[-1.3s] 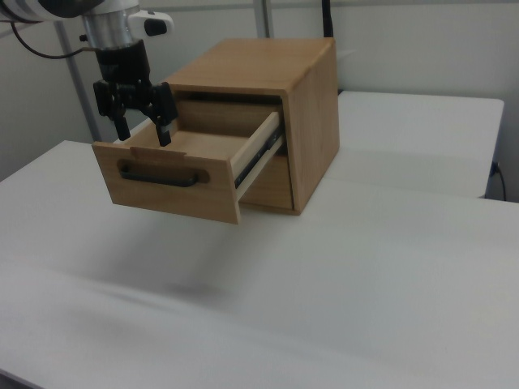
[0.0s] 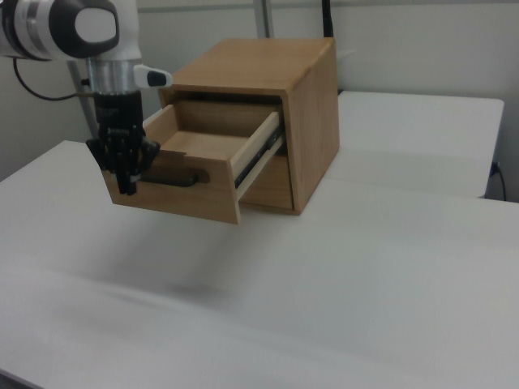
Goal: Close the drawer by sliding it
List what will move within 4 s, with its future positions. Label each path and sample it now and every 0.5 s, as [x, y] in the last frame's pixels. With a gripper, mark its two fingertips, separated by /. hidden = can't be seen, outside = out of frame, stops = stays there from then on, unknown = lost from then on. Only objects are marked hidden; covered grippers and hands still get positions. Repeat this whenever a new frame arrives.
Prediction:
wooden drawer with black handle: [193, 160] [201, 152] [210, 144] [219, 135] [229, 124] [229, 122] stops
gripper: [135, 194]/[126, 193] [149, 181]/[148, 181] [178, 163]/[178, 163] [201, 149]/[201, 149] [215, 140]/[215, 140] [221, 137]/[221, 137] [225, 132]/[225, 132] [225, 135]/[224, 135] [182, 154]/[159, 151]

